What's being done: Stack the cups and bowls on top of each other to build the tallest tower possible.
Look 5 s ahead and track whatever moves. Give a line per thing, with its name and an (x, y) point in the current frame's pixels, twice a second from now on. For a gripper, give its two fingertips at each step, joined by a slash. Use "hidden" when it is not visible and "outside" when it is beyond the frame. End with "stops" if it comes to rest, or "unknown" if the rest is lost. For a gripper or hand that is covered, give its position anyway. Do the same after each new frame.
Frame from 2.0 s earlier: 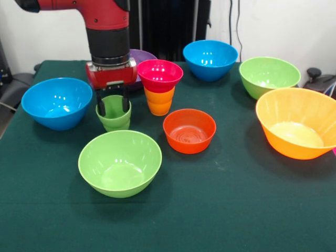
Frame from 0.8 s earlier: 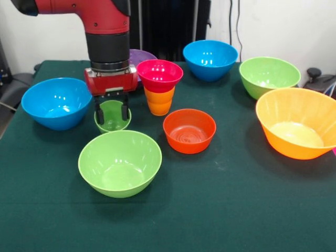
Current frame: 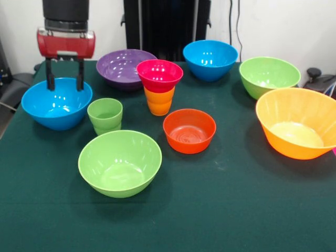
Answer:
green cup: (106, 117) (106, 117) (106, 117) (106, 117) (106, 117) (106, 117) (105, 117) (104, 116) (102, 115) (102, 115) (113, 113)
gripper: (79, 90)/(58, 89) (77, 82)/(57, 81) (91, 85)/(72, 85) (102, 89)/(83, 90) (106, 92)/(87, 93) (103, 94)/(84, 96) (109, 104)/(90, 106) (107, 109)/(88, 111) (104, 112)/(86, 114) (104, 115)/(85, 117) (105, 112)/(86, 114)

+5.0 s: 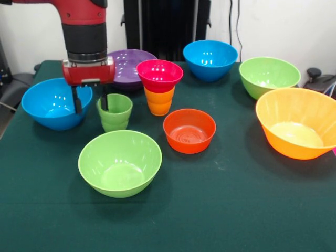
gripper: (105, 112)/(86, 114) (91, 89)/(71, 90) (84, 71)/(64, 70) (92, 72)/(73, 71) (100, 77)/(82, 77) (108, 83)/(90, 84) (112, 89)/(95, 90) (118, 96)/(100, 98) (115, 100)/(97, 102) (110, 102)/(92, 104) (111, 103)/(92, 104)

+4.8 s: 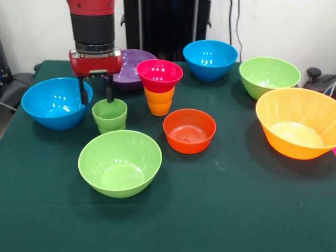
green cup: (110, 117) (111, 117) (109, 118) (115, 116) (115, 116) (118, 119) (117, 119) (120, 110) (121, 100) (117, 89) (79, 73)
gripper: (110, 103)/(92, 104) (116, 106)/(98, 108) (111, 120)/(93, 122) (116, 125)/(99, 127) (111, 125)/(98, 126) (103, 124)/(102, 124) (102, 119)/(102, 119) (108, 106)/(108, 106) (112, 94)/(112, 94) (101, 82)/(101, 82) (60, 60)/(60, 60)

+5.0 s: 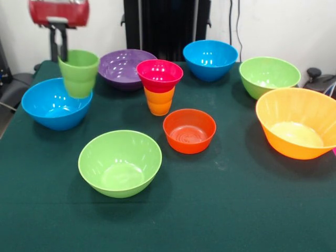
green cup: (79, 73) (78, 40) (101, 18) (110, 17) (124, 22) (131, 23) (136, 24) (143, 24) (146, 25) (150, 26) (154, 26)
gripper: (60, 60)/(60, 60) (57, 27)/(57, 27) (84, 5)/(84, 5) (95, 5)/(95, 5) (109, 12)/(109, 12) (114, 13)/(114, 13) (119, 14)/(119, 14) (129, 15)/(129, 15) (132, 16)/(132, 16) (136, 17)/(136, 17) (140, 18)/(140, 18)

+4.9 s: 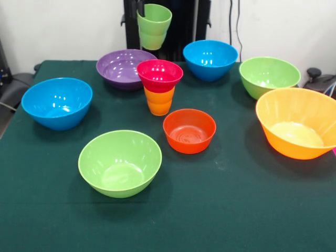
green cup: (154, 26) (158, 29) (159, 32) (155, 34) (153, 36) (155, 38) (161, 38) (164, 38) (166, 40) (170, 43) (171, 44)
gripper: (140, 18)/(140, 18) (145, 20)/(145, 20) (146, 25)/(146, 25) (142, 27)/(142, 27) (139, 29)/(139, 29) (143, 31)/(143, 31) (150, 32)/(150, 32) (152, 31)/(152, 31) (153, 33)/(153, 33) (160, 37)/(160, 37) (159, 38)/(159, 38)

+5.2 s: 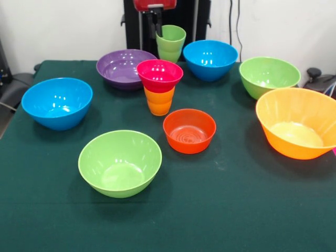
green cup: (171, 44) (167, 42) (162, 33) (166, 27) (174, 25) (177, 24) (170, 25) (164, 28) (162, 31) (167, 32) (174, 34)
gripper: (159, 38)/(159, 38) (156, 37)/(156, 37) (149, 28)/(149, 28) (153, 19)/(153, 19) (161, 18)/(161, 18) (166, 18)/(166, 18) (161, 18)/(161, 18) (153, 21)/(153, 21) (148, 24)/(148, 24) (153, 25)/(153, 25) (161, 27)/(161, 27)

